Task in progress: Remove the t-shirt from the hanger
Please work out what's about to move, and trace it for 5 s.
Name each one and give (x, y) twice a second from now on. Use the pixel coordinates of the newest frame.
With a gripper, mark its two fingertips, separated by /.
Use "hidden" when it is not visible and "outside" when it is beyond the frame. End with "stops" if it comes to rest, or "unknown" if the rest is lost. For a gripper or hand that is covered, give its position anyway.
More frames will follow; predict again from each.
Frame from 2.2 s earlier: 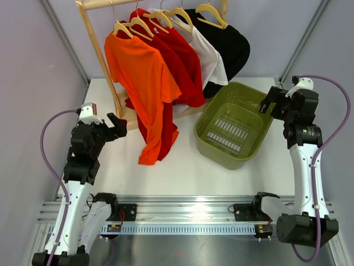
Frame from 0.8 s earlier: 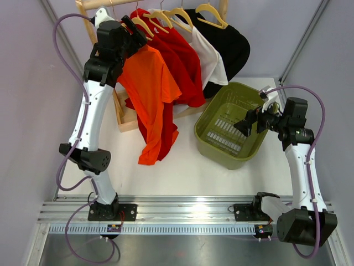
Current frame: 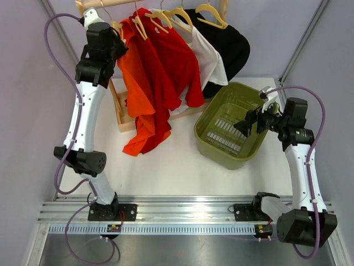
orange t-shirt: (137, 91) (136, 90) (132, 87) (128, 100) (129, 126) (141, 146) (154, 158) stops
yellow hanger with metal hook: (119, 34) (119, 33) (118, 33) (117, 56) (125, 99) (149, 132) (169, 145) (170, 146) (166, 142) (166, 141) (168, 140)
green plastic basket: (234, 125) (234, 125) (234, 125) (234, 125) (234, 125) (234, 125) (243, 125) (247, 125) stops
robot's left gripper: (119, 43)/(120, 42) (119, 41)/(120, 40) (117, 39)/(118, 38) (112, 64)/(113, 64) (120, 120)/(121, 120) (139, 145)/(139, 146) (157, 155)/(158, 156) (159, 154)/(160, 155) (153, 150)/(153, 151) stops
robot's right gripper: (235, 125)/(248, 116) (235, 125)/(248, 116) (235, 126)/(248, 116) (232, 132)/(242, 120) (228, 147)/(233, 132) (218, 161)/(217, 143) (215, 157)/(211, 137) (197, 156)/(191, 137) (179, 146)/(172, 129) (172, 146)/(168, 136) (169, 143)/(168, 140)

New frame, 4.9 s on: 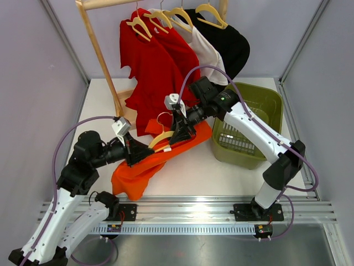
orange t-shirt: (154, 159) (155, 159) (166, 154) (167, 155) (166, 156) (162, 157) (159, 159) (157, 160) (158, 159) (158, 156) (162, 151)
yellow hanger with metal hook: (168, 140) (168, 137) (169, 142) (169, 143) (169, 144) (164, 143) (159, 140) (156, 137) (156, 135) (155, 133) (158, 128)
robot's left gripper: (154, 149)/(154, 150) (154, 146)/(155, 148) (151, 131)/(160, 144) (159, 135)/(164, 143) (163, 141)/(165, 145) (163, 143)/(163, 143) (153, 139)/(154, 139) (154, 137)/(154, 137) (153, 136)/(153, 136) (150, 137)/(151, 137) (147, 140)/(147, 140)
robot's right gripper: (169, 144)/(167, 140) (169, 139)/(169, 138) (173, 142)/(173, 142) (173, 145)/(172, 144) (171, 145)/(171, 144) (170, 145)/(170, 143) (182, 122)/(186, 108) (176, 124)/(186, 111) (175, 121)/(181, 115) (182, 112)/(182, 112) (196, 101)/(196, 101)

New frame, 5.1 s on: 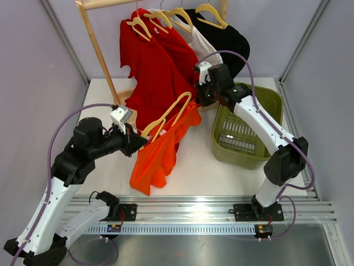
orange t-shirt: (163, 149) (166, 154) (169, 159) (166, 158) (164, 157) (164, 155) (169, 149) (170, 147) (169, 146) (167, 147) (164, 147)
yellow hanger with metal hook: (159, 126) (163, 126) (168, 125) (174, 128) (180, 131) (187, 129) (196, 122) (196, 119) (195, 121) (196, 121) (198, 121)
robot's left gripper: (147, 140)/(147, 141) (147, 137)/(147, 137) (157, 133)/(158, 133) (156, 136)/(156, 136) (163, 134)/(163, 135) (165, 133)/(165, 134) (149, 129)/(162, 142) (154, 133)/(166, 135) (152, 129)/(152, 129) (127, 131)/(127, 131) (132, 137)/(146, 136)
robot's right gripper: (199, 100)/(199, 100) (199, 115)/(199, 115) (201, 133)/(202, 123) (210, 125)/(207, 109) (191, 131)/(187, 118) (190, 127)/(190, 127) (207, 114)/(207, 114) (204, 117)/(204, 117) (204, 118)/(204, 118) (215, 115)/(215, 115) (215, 114)/(215, 114)

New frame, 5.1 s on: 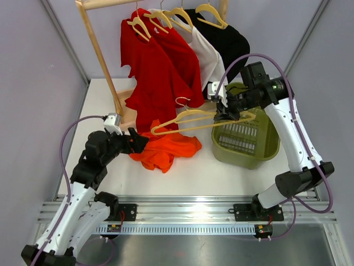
yellow hanger with metal hook: (198, 121) (193, 136) (186, 144) (187, 145) (186, 145) (179, 146) (168, 136) (153, 120) (129, 99) (110, 78) (106, 60)
robot's left gripper: (132, 137)/(148, 138) (135, 135)/(149, 149) (144, 140)/(153, 160) (154, 149)/(156, 159) (157, 159)/(157, 159) (151, 163)/(151, 163) (142, 157)/(143, 158) (126, 152)/(126, 152) (104, 129)/(105, 129) (111, 112)/(111, 112) (108, 82)/(108, 82)
robot's right gripper: (214, 118)/(214, 118) (205, 137)/(205, 137) (205, 138)/(205, 138) (205, 141)/(205, 141) (205, 141)/(205, 141) (209, 151)/(207, 132) (218, 127)/(226, 106) (213, 140)/(219, 122) (210, 148)/(213, 131) stops

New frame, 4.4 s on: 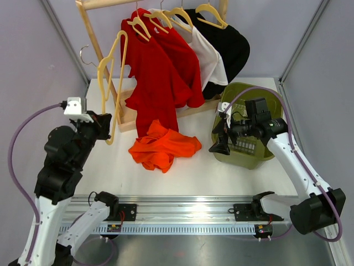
yellow hanger with metal hook: (111, 82) (107, 64) (105, 48) (105, 40) (106, 43) (105, 48) (105, 49) (105, 49) (105, 50) (103, 51) (102, 51)
robot's left gripper: (110, 114)/(110, 114) (108, 87)/(109, 87) (108, 66)/(108, 66) (110, 60)/(110, 60) (113, 63)/(113, 63) (106, 68)/(123, 61) (94, 104)/(116, 101) (110, 137)/(128, 137) (114, 141)/(132, 141) stops
robot's right gripper: (209, 149)/(212, 133) (210, 150)/(213, 133) (210, 150)/(213, 133) (210, 150)/(213, 132) (211, 150)/(214, 132) (211, 150)/(214, 132) (213, 163)/(209, 143) (187, 162)/(183, 144) (173, 146)/(177, 129) (165, 151)/(172, 136) (164, 157)/(168, 151)

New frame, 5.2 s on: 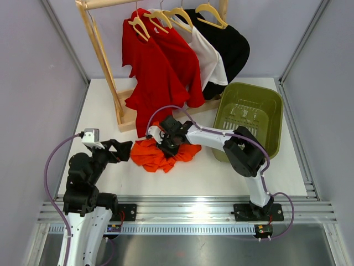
orange t-shirt: (163, 150) (176, 166) (202, 144) (237, 100) (251, 104) (241, 128) (240, 131) stops
robot's right gripper: (167, 156)/(167, 156) (181, 166)/(181, 166) (207, 137)/(207, 137) (248, 87)/(248, 87) (256, 90)/(256, 90) (243, 122)/(244, 122) (246, 128)/(257, 121) (215, 103)/(223, 89) (177, 90)/(188, 76) (163, 67)/(174, 48) (160, 62)/(170, 47)

